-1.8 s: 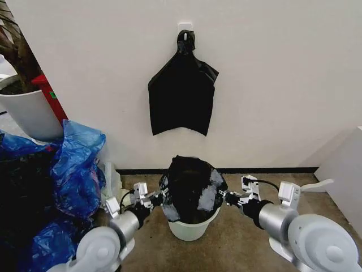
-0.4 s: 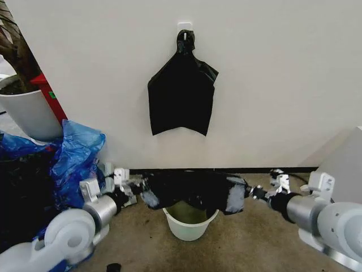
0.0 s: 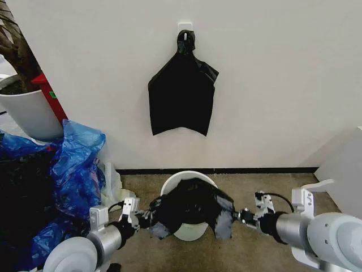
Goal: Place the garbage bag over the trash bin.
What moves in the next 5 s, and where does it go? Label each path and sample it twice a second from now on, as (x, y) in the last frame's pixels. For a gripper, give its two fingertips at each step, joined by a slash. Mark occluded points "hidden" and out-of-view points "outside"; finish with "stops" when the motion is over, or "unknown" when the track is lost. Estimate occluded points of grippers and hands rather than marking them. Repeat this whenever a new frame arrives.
black garbage bag: (192, 207) (188, 215) (189, 213) (190, 205) (193, 202) (197, 206) (191, 212) (187, 213) (188, 208) (188, 201) (188, 198)
white trash bin: (190, 205) (190, 205) (190, 205) (190, 205) (190, 205) (190, 205) (190, 205) (190, 205) (190, 201) (191, 197) (191, 197)
robot's left gripper: (158, 208)/(158, 208) (149, 210)/(149, 210) (154, 210)/(154, 210) (152, 192)/(152, 192) (152, 191)/(152, 191) (164, 189)/(164, 189) (152, 209)/(152, 209) (150, 213)/(150, 213) (151, 209)/(151, 209) (152, 198)/(152, 198) (151, 196)/(151, 196)
robot's right gripper: (230, 214)/(230, 213) (228, 227)/(228, 227) (230, 222)/(230, 222) (234, 206)/(234, 206) (234, 200)/(234, 200) (245, 207)/(245, 207) (234, 221)/(234, 221) (228, 221)/(228, 221) (229, 224)/(229, 224) (230, 206)/(230, 206) (231, 204)/(231, 204)

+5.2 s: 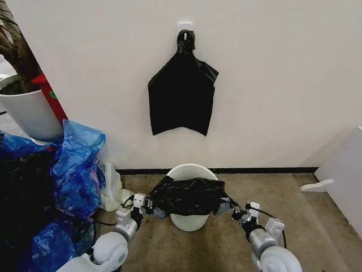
black garbage bag: (188, 197) (188, 196) (187, 196) (187, 197) (188, 199) (189, 200) (190, 202) (188, 204) (186, 204) (188, 201) (188, 202)
robot's left gripper: (151, 195)/(151, 195) (153, 193)/(153, 193) (151, 189)/(151, 189) (146, 191)/(155, 193) (143, 197)/(162, 206) (145, 212)/(165, 223) (141, 188)/(163, 196) (131, 198)/(149, 211) (139, 191)/(151, 212) (145, 181)/(156, 202) (123, 153)/(142, 159)
robot's right gripper: (232, 203)/(232, 203) (230, 199)/(230, 199) (229, 196)/(229, 196) (236, 197)/(226, 195) (249, 207)/(227, 200) (248, 204)/(225, 198) (249, 202)/(225, 198) (249, 202)/(225, 197) (243, 202)/(220, 198) (236, 195)/(214, 193) (237, 185)/(214, 185)

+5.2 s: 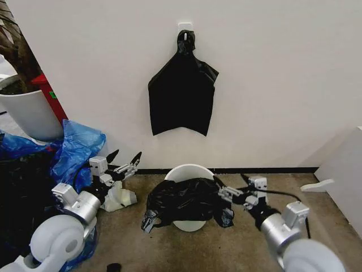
black garbage bag: (188, 202) (188, 202) (188, 202) (188, 202) (188, 202) (188, 202) (188, 202) (182, 195) (172, 186) stops
white trash bin: (191, 197) (191, 197) (191, 197) (191, 197) (191, 197) (191, 197) (191, 197) (188, 194) (184, 190) stops
robot's left gripper: (117, 151)/(138, 153) (113, 155)/(136, 159) (93, 162)/(118, 161) (85, 164)/(112, 160) (79, 159)/(107, 155) (80, 156)/(108, 152) stops
robot's right gripper: (238, 173)/(216, 176) (242, 151)/(224, 157) (220, 144)/(204, 149) (208, 151)/(192, 154) (201, 163)/(183, 163) (209, 168)/(192, 170) (206, 170)/(191, 170) (203, 171)/(198, 172) stops

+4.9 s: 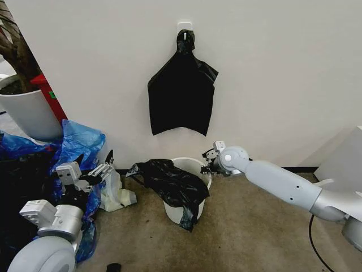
black garbage bag: (173, 187) (173, 187) (173, 187) (173, 188) (173, 191) (176, 195) (190, 197) (213, 198) (215, 199) (208, 199) (202, 201)
white trash bin: (184, 190) (184, 190) (184, 190) (184, 191) (183, 191) (186, 189) (201, 188) (224, 186) (226, 191) (221, 197) (217, 202)
robot's left gripper: (81, 156)/(109, 151) (81, 156)/(109, 151) (81, 156)/(109, 151) (81, 156)/(109, 151) (114, 167)/(138, 170) (116, 162)/(140, 166) (113, 158)/(138, 161) (112, 158)/(137, 161) (112, 157)/(137, 161) (119, 161)/(144, 164) (113, 160)/(138, 163)
robot's right gripper: (201, 172)/(201, 172) (201, 172)/(201, 172) (201, 172)/(201, 172) (201, 172)/(201, 172) (197, 173)/(197, 173) (199, 170)/(199, 170) (215, 165)/(215, 166) (236, 162)/(235, 162) (247, 175)/(247, 175) (246, 193)/(246, 193) (238, 195)/(238, 194)

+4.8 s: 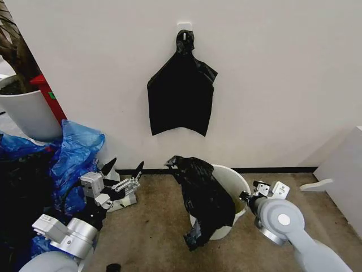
black garbage bag: (204, 199) (199, 204) (195, 210) (195, 209) stops
white trash bin: (218, 201) (214, 205) (210, 209) stops
robot's left gripper: (114, 160)/(140, 163) (113, 159)/(138, 163) (112, 159)/(137, 162) (109, 159)/(133, 162) (92, 167)/(117, 168) (90, 169)/(115, 169) (92, 168)/(116, 169) (95, 167)/(119, 168) (105, 170)/(128, 171) (143, 182)/(164, 187) (143, 177)/(164, 180)
robot's right gripper: (243, 195)/(243, 194) (236, 199)/(236, 199) (234, 201)/(230, 199) (249, 187)/(232, 181) (214, 175)/(191, 178) (191, 193)/(170, 199) (190, 200)/(174, 203) (189, 200)/(183, 202) (190, 194)/(190, 194) (197, 187)/(197, 187) (202, 185)/(202, 185)

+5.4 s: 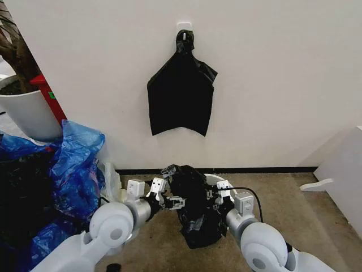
black garbage bag: (197, 207) (198, 207) (198, 208) (199, 208) (199, 207) (198, 203) (193, 193) (191, 184) (194, 182) (197, 182) (201, 180)
white trash bin: (210, 209) (210, 209) (210, 209) (210, 209) (210, 209) (208, 211) (199, 198) (190, 189) (190, 189) (194, 190) (197, 189)
robot's left gripper: (166, 191)/(187, 195) (169, 191)/(189, 193) (174, 198)/(195, 199) (181, 202)/(202, 203) (181, 202)/(195, 202) (183, 203)/(187, 203) (171, 193)/(171, 193) (158, 183)/(159, 182) (160, 180)/(160, 180) (166, 178)/(167, 177) (169, 178)/(169, 178)
robot's right gripper: (204, 185)/(204, 185) (205, 187)/(205, 187) (203, 188)/(203, 188) (205, 188)/(205, 188) (210, 185)/(210, 185) (214, 184)/(214, 184) (219, 178)/(219, 178) (233, 169)/(233, 169) (228, 174)/(228, 174) (227, 181)/(226, 181) (228, 179)/(226, 181)

